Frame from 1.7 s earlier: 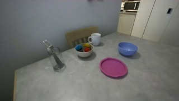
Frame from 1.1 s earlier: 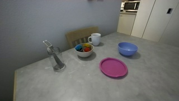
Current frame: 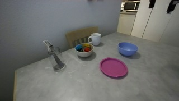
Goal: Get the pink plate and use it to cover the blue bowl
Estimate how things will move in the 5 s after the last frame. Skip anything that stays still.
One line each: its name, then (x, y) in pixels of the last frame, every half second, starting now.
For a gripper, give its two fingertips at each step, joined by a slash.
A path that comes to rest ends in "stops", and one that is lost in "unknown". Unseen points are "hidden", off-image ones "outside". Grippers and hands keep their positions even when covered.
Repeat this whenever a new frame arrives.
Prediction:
gripper: (151, 7)/(168, 10) (144, 11)/(161, 15) (123, 25)/(133, 30) (110, 38)/(119, 43) (109, 43)/(118, 48) (107, 47)/(116, 52) (108, 55)/(115, 60) (108, 56)/(115, 60) (105, 57)/(111, 62) (105, 58)/(109, 61) (107, 60)/(108, 60)

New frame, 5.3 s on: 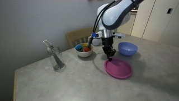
pink plate: (118, 68) (122, 64) (124, 55) (124, 48) (126, 47) (130, 49) (133, 46) (132, 40) (133, 36) (132, 39) (131, 41)
gripper: (109, 60)/(110, 61) (112, 55)/(113, 56) (114, 47)/(115, 47) (116, 40)/(117, 40) (119, 39)/(120, 39) (125, 42)/(126, 42) (128, 38)/(129, 39) (129, 34)/(129, 34) (131, 33)/(132, 33) (129, 35)/(130, 35) (132, 40)/(132, 40)

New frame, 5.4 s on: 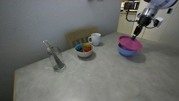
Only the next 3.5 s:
gripper: (133, 40)/(133, 40) (135, 41)/(135, 40) (136, 41)/(136, 41) (136, 41)/(136, 41) (134, 42)/(134, 41) (133, 42)/(133, 42) (133, 41)/(132, 39) (138, 36)/(140, 35)

